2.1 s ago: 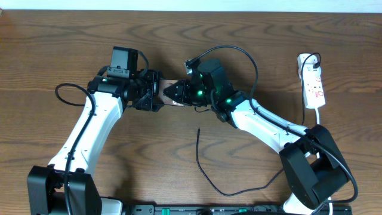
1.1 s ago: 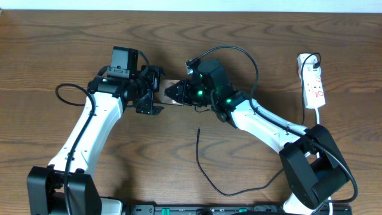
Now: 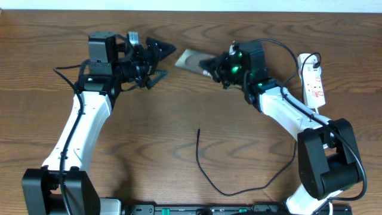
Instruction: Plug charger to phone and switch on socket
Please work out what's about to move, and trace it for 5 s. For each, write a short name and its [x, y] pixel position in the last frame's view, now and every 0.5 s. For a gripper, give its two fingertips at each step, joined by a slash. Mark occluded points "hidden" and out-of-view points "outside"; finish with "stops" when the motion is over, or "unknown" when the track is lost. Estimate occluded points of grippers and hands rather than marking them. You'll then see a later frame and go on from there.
Galaxy smartphone: [197, 63] [190, 35] [180, 31] [170, 35] [166, 36] [165, 35] [165, 36] [165, 36] [163, 37] [162, 39] [162, 40]
robot's left gripper: [166, 68]/[175, 47] [161, 46]/[167, 26] [155, 32]/[158, 11] [152, 29]/[154, 8] [152, 23]/[153, 14] [153, 19]/[154, 13] [153, 19]/[154, 14] [153, 20]/[154, 15] stops
robot's right gripper: [201, 61]/[201, 61] [196, 34]/[196, 35] [183, 34]/[182, 34] [173, 37]/[173, 37] [171, 38]/[171, 38] [170, 38]/[170, 39] [170, 38]/[170, 39] [169, 40]/[169, 40] [168, 40]/[168, 40] [165, 42]/[165, 43] [165, 42]/[165, 42]

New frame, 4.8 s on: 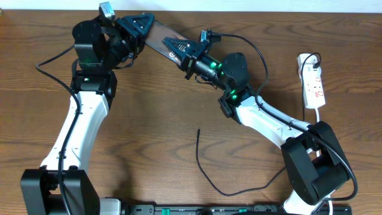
Galaxy smartphone: [162, 40] [162, 40] [162, 40] [156, 41] [125, 45] [100, 51] [104, 61] [105, 65] stops
robot's left gripper: [151, 20]/[152, 16] [151, 19]/[152, 18] [151, 19]/[152, 18] [151, 19]/[151, 18] [99, 18]/[99, 17] [93, 34]/[93, 33] [98, 39]/[98, 38] stops
robot's right gripper: [165, 42]/[165, 43] [165, 42]/[165, 42] [166, 40]/[165, 45] [168, 30]/[162, 53] [170, 31]/[168, 53] [174, 72]/[190, 86] [194, 75]/[220, 83] [187, 113]/[212, 116] [186, 118]/[212, 121] [187, 123]/[214, 127] [182, 129]/[209, 132]

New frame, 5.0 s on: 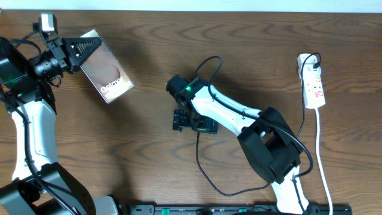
robot's right gripper: [182, 129]/[209, 132] [183, 131]/[210, 134] [183, 133]/[208, 136] [184, 136]/[206, 139] [188, 137]/[200, 139] [188, 137]/[200, 139] [188, 136]/[200, 138] [190, 134]/[202, 136] [190, 134]/[202, 136] [190, 137]/[202, 138] [192, 137]/[200, 138]

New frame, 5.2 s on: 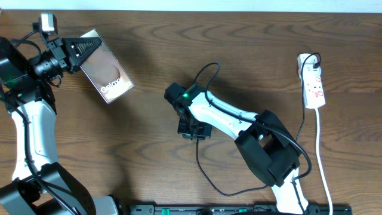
Galaxy smartphone: [105, 66] [105, 66] [105, 66] [105, 66] [105, 66] [105, 66] [105, 64] [107, 62] [110, 61] [113, 61] [113, 62]
black charger cable: [264, 187] [264, 187] [264, 187] [264, 184] [256, 170] [246, 151] [242, 144] [240, 142] [238, 141] stops
robot's left gripper: [100, 41]/[100, 41] [100, 41]/[100, 41] [100, 41]/[100, 41] [100, 41]/[100, 41] [100, 41]/[100, 41] [100, 40]/[100, 40] [99, 39]/[99, 39] [110, 36]/[110, 36] [109, 34]/[109, 34] [109, 36]/[109, 35] [111, 38]/[111, 37]
robot's right gripper: [193, 138]/[199, 138] [194, 138]/[197, 138] [196, 138]/[196, 138] [197, 135]/[197, 135] [174, 115]/[174, 115] [150, 110]/[150, 110] [146, 106]/[146, 106] [143, 105]/[143, 105] [139, 108]/[139, 108] stops

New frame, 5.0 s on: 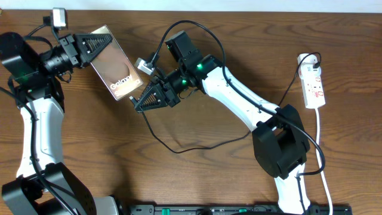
Galaxy smartphone: [113, 62] [113, 64] [114, 65] [116, 65] [116, 64] [116, 63] [116, 62] [113, 58] [112, 57] [111, 55] [111, 53]
robot's left gripper: [111, 38]/[111, 37] [111, 39]/[111, 38] [112, 40]/[112, 40] [115, 40]/[115, 40] [116, 39]/[116, 39] [116, 38]/[116, 38] [115, 38]/[115, 37] [111, 33]/[111, 33] [111, 33]/[111, 33] [110, 31]/[110, 31] [110, 30]/[110, 29]
robot's right gripper: [137, 109]/[137, 109] [136, 109]/[136, 109] [136, 108]/[136, 108] [136, 108]/[136, 108] [137, 108]/[137, 108] [140, 104]/[140, 104] [139, 103]/[139, 103] [135, 96]/[135, 96] [134, 95]/[134, 95] [133, 93]/[133, 93] [134, 89]/[134, 89]

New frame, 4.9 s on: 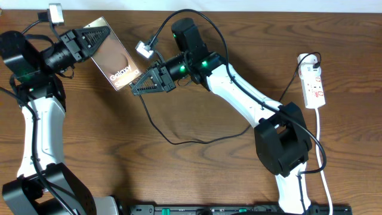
Galaxy smartphone: [111, 54] [111, 51] [110, 49] [112, 50] [119, 56] [116, 70] [110, 85] [111, 94] [115, 101] [118, 108] [120, 109]
black charger cable: [234, 136] [234, 135] [233, 134] [233, 134] [235, 134] [235, 138] [236, 144] [237, 148] [238, 153] [240, 157] [240, 158]
robot's left gripper: [109, 30]/[110, 30] [110, 28]/[110, 28] [110, 27]/[110, 27] [110, 28]/[110, 28] [121, 36]/[121, 36] [105, 38]/[105, 37] [103, 66]/[103, 65] [110, 90]/[110, 89] [112, 99]/[113, 98] stops
robot's right gripper: [134, 90]/[134, 90] [134, 85]/[134, 85] [134, 84]/[134, 84] [134, 83]/[134, 82] [135, 80]/[136, 70] [135, 79]/[136, 70] [142, 73]/[144, 65] stops

